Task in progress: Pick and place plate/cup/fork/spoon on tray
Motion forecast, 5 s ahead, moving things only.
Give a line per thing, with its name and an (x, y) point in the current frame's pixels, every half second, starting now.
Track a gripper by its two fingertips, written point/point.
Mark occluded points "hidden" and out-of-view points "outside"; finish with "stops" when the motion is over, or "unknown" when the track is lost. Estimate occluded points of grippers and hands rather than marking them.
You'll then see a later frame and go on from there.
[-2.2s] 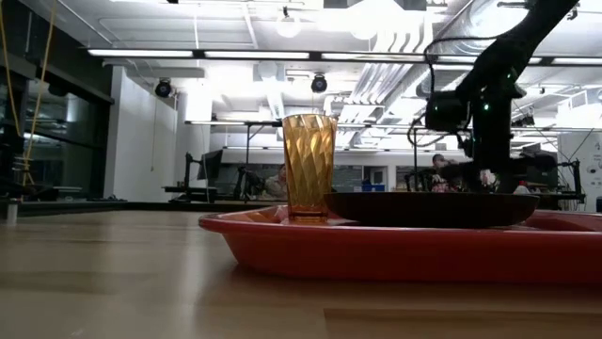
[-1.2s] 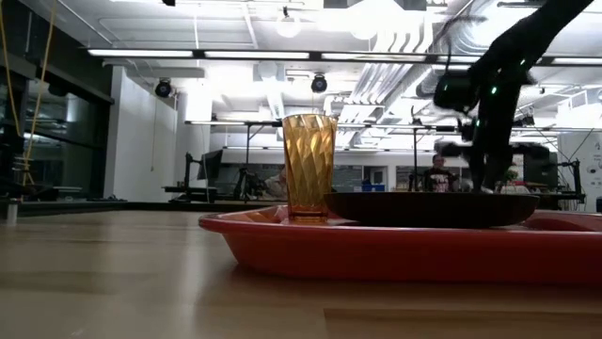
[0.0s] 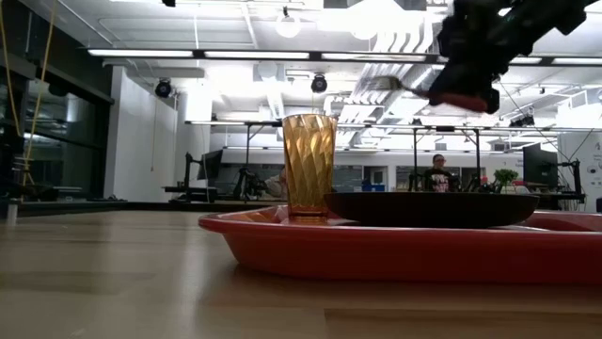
red-handled fork: (428, 94) hidden hidden hidden hidden hidden hidden hidden (267, 7) (283, 5) (296, 4)
robot's left gripper: outside outside outside outside outside outside outside outside (283, 17)/(283, 14) (297, 1)/outside (308, 1)/outside
robot's right gripper: (431, 94)/(432, 97) outside outside outside outside outside outside outside outside/(325, 3) outside outside

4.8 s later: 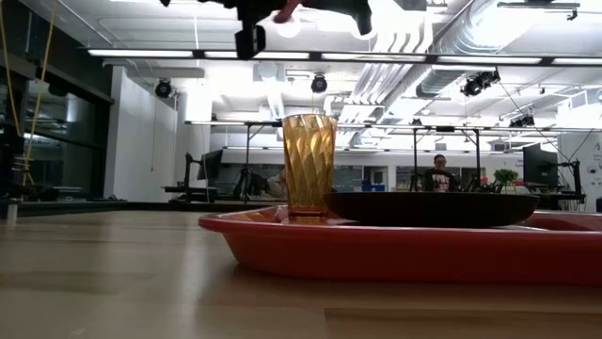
red-handled fork: (291, 5) (304, 4) (379, 12) (470, 42) (442, 85) (456, 119) (498, 138) (464, 74) (423, 16) (410, 8) (393, 2)
robot's left gripper: (308, 1)/outside (309, 5)/(309, 1) (312, 6)/outside outside outside outside outside outside outside (363, 22)/outside (367, 17)/outside
robot's right gripper: outside/(306, 1) outside (367, 4)/(367, 4) (458, 37)/(459, 37) (452, 93)/(452, 93) (480, 102)/(480, 102) (507, 105)/(507, 105) (471, 65)/(471, 65) (459, 11)/(459, 11) outside outside

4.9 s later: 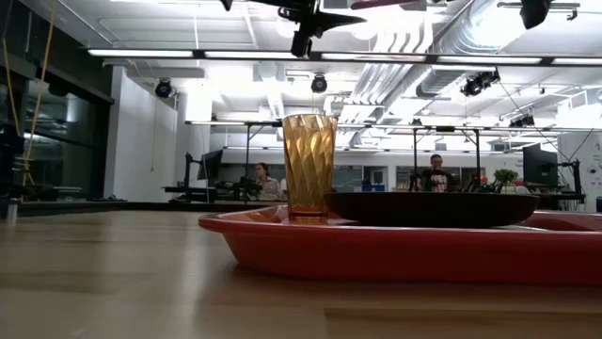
red-handled fork: (393, 2) hidden hidden hidden hidden (374, 29) hidden (434, 82) (474, 144) (472, 184) (499, 193)
robot's left gripper: (366, 19)/outside (370, 6)/outside (370, 3)/outside outside (365, 1)/outside (327, 13)/(328, 10) outside (350, 58)/(353, 53) (416, 110)/(418, 104) (403, 145)/(406, 141) (454, 161)/(456, 156)
robot's right gripper: outside outside outside outside outside outside outside/(494, 6) outside/(486, 12) outside/(478, 14) stops

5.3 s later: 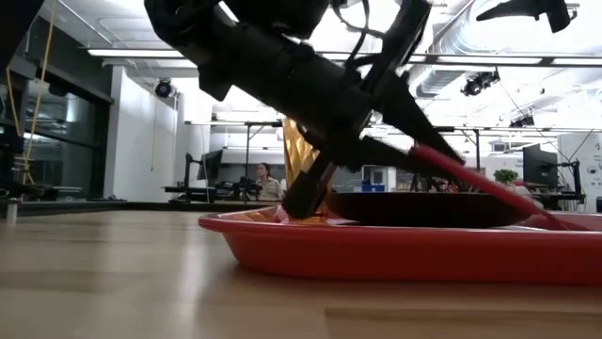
red-handled fork: (513, 198) (506, 212) (503, 214) (500, 218) (498, 221) (496, 225) (498, 230) stops
red plastic tray: (419, 245) (419, 245) (419, 245) (419, 245) (419, 245) (419, 245) (405, 243) (410, 242) stops
dark round plate: (431, 209) (431, 209) (431, 209) (431, 209) (431, 209) (431, 209) (420, 209) stops
robot's left gripper: (447, 176)/(453, 168) (426, 205)/(440, 188) (425, 206)/(439, 188) (418, 215)/(447, 179) (412, 220)/(448, 174) (402, 228)/(441, 184) (373, 235)/(414, 199) (377, 230)/(416, 194) (379, 224)/(416, 189) (425, 161)/(453, 114) outside

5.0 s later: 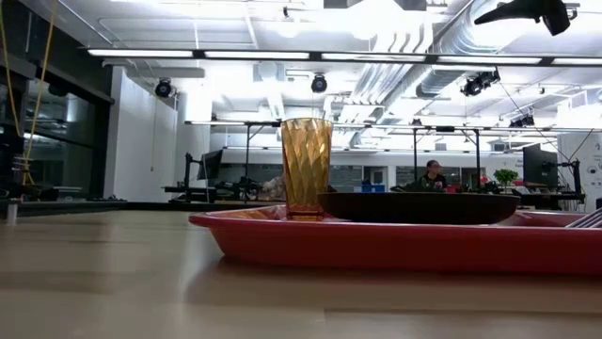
robot's right gripper: outside/(474, 22) (457, 65)/(478, 82) (466, 160)/(490, 157) (473, 206)/(498, 200) (467, 211)/(492, 205) (461, 210)/(487, 206) (462, 215)/(488, 210) (449, 217)/(474, 212) (415, 209)/(441, 212) (419, 205)/(441, 208) (427, 218)/(446, 218)

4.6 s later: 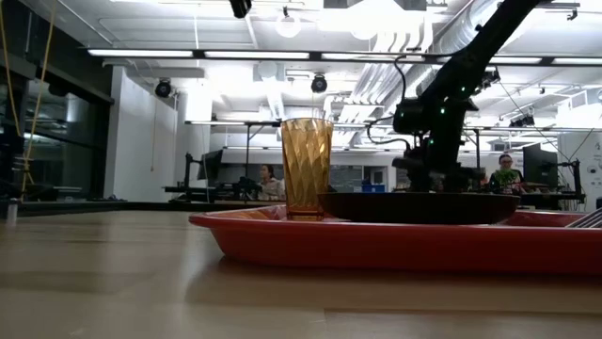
metal spoon: hidden hidden hidden hidden hidden (356, 75) (349, 90) (349, 90) (348, 89) (341, 92) (321, 57)
robot's left gripper: outside outside outside outside (304, 5)/outside (300, 78)/(313, 53) (304, 75)/(319, 48) (309, 91)/(325, 67) (316, 81)/(317, 79) (312, 82)/(312, 82) (298, 46)/(298, 46)
robot's right gripper: (419, 210)/(441, 213) (434, 219)/(448, 218) (460, 212)/(461, 211) (415, 126)/(415, 127) (353, 60)/(353, 60) (351, 75)/(351, 75) (342, 87)/(342, 87) (340, 85)/(340, 85) (340, 84)/(340, 84) (342, 72)/(347, 77) outside/(332, 22)

